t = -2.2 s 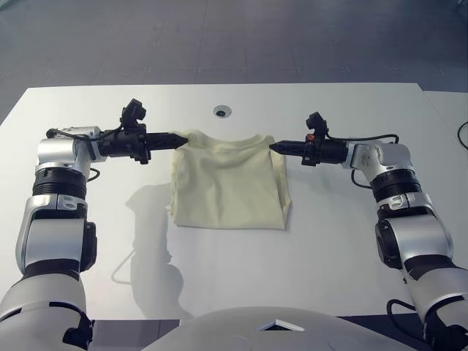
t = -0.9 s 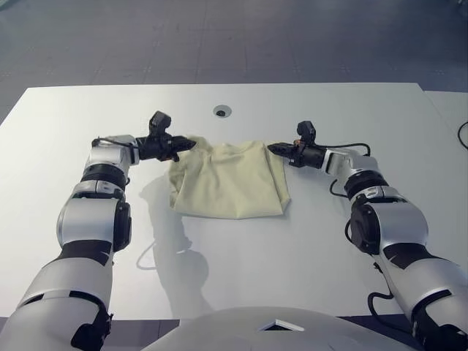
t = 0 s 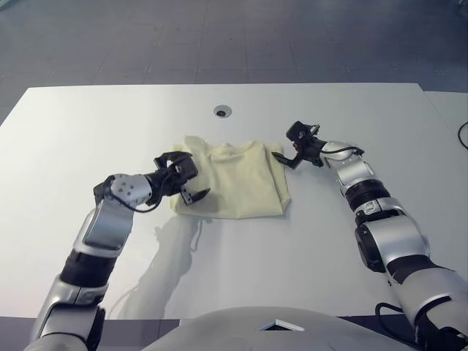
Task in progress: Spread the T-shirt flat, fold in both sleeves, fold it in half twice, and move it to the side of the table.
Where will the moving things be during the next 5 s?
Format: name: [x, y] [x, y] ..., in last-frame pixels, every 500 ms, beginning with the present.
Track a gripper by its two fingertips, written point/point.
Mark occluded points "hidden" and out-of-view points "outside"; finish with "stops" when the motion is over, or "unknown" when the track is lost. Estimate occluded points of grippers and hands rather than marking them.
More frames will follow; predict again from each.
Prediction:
pale yellow T-shirt: [229, 180] [235, 179] [230, 193] [229, 199] [230, 200] [230, 202] [226, 199] [222, 195] stops
left gripper: [192, 154]/[211, 189] [175, 154]/[191, 193] [142, 151]/[159, 188] [141, 150]/[157, 186] [162, 150]/[176, 186] [184, 151]/[194, 186] [185, 152]/[193, 193] [186, 154]/[192, 200] [187, 215]/[180, 260] [196, 212]/[189, 253] [192, 209]/[187, 240]
right gripper: [292, 129]/[271, 152] [298, 128]/[278, 155] [287, 167]/[273, 201] [282, 182]/[270, 218] [279, 181]/[268, 217] [277, 180]/[265, 215] [284, 181]/[271, 221] [290, 183]/[277, 227] [283, 224]/[280, 268] [270, 209]/[274, 248] [264, 195]/[269, 233]

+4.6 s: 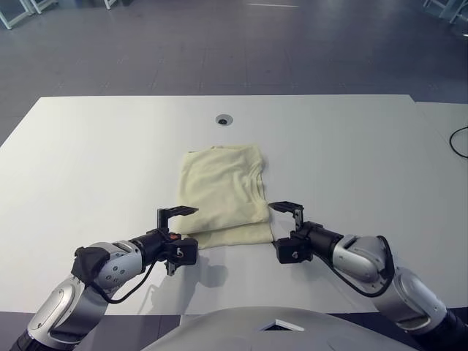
pale yellow T-shirt: [222, 195] [221, 195] [219, 195] [219, 195] [218, 199] [222, 204] [227, 207] [232, 207] [239, 195] [239, 190] [238, 186]
left gripper: [199, 209]/[192, 249] [190, 208]/[186, 238] [190, 225]/[188, 233] [189, 227]/[188, 232] [190, 232]/[189, 236] [192, 234]/[191, 238] [192, 228]/[190, 230] [195, 215]/[193, 217] [208, 176]/[206, 178] [218, 162]/[215, 164] [227, 154]/[224, 156]
right gripper: [268, 204]/[272, 242] [263, 193]/[268, 231] [252, 197]/[260, 234] [250, 211]/[257, 232] [253, 223]/[257, 229] [261, 228]/[262, 231] [270, 231]/[271, 234] [278, 226]/[279, 229] [279, 192]/[279, 194] [276, 182]/[277, 184] [273, 178]/[275, 181]

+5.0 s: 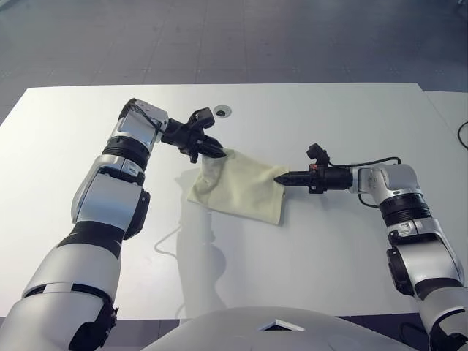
pale yellow T-shirt: [238, 186] [238, 186] [238, 186] [244, 187] [248, 188] [248, 188] [259, 186] [306, 167] [344, 153] stops
left gripper: [227, 154]/[224, 156] [195, 115]/[217, 129] [152, 84]/[194, 97] [125, 60]/[179, 69] [120, 53]/[177, 61] [124, 55]/[181, 62] [128, 60]/[184, 68] [121, 59]/[178, 66] [113, 63]/[171, 69] [109, 79]/[167, 84] [111, 80]/[169, 87]
right gripper: [273, 178]/[275, 181] [259, 151]/[247, 165] [241, 157]/[226, 182] [275, 167]/[255, 187] [298, 160]/[275, 176] [262, 164]/[248, 191] [271, 171]/[256, 198] [345, 149]/[310, 160] [405, 132]/[354, 130] stops

